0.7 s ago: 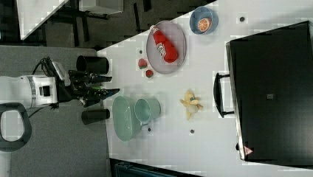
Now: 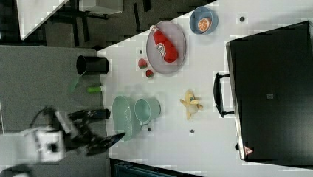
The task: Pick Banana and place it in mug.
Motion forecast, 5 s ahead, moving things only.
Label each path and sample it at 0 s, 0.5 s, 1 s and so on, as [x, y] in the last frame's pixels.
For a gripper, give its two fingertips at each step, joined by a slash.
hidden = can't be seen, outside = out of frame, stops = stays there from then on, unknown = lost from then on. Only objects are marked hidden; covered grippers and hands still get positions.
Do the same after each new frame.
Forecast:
yellow peeled toy banana: [191, 104] [191, 104] [192, 104] [192, 103] [187, 103] [172, 103] [139, 105] [114, 108] [120, 108] [128, 109] [136, 109]
black robot gripper: [109, 115]/[125, 134] [138, 112]/[150, 126] [167, 109]/[175, 119] [196, 107]/[201, 111] [191, 105]/[195, 109] [175, 106]/[180, 109] [144, 108]/[149, 112] [119, 112]/[124, 116] [124, 112]/[129, 116] [130, 111]/[136, 116] [137, 111]/[142, 116]

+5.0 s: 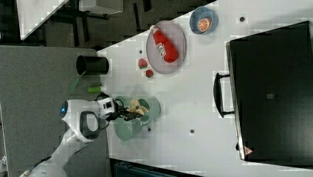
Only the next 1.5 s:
yellow peeled toy banana: [136, 109] [140, 109] [143, 109] [146, 109]
black robot gripper: [137, 111]/[142, 116] [125, 106]/[132, 115] [113, 102]/[123, 115] [103, 99]/[114, 114]

